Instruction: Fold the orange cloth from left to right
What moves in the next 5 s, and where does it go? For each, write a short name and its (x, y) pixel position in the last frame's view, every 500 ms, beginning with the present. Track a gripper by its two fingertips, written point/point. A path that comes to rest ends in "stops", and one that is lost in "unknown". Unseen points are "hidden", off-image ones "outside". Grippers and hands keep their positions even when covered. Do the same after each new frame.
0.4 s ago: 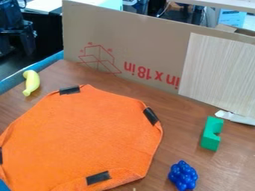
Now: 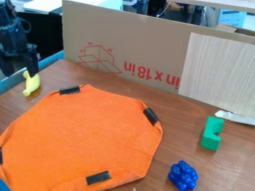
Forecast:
orange cloth: (76, 140) (76, 140) (76, 140) (76, 140) (76, 140) (76, 140) (81, 139) (88, 137) (100, 134) (107, 131) (114, 126)
black robot gripper: (32, 77)/(9, 76) (32, 103)/(5, 101) (31, 129)/(2, 126) (21, 145)/(0, 141) (10, 151)/(0, 146) (3, 160)/(0, 156) (12, 149)/(8, 147) (31, 129)/(25, 127) (78, 107)/(74, 107) (107, 101)/(103, 101) (133, 103)/(129, 104)

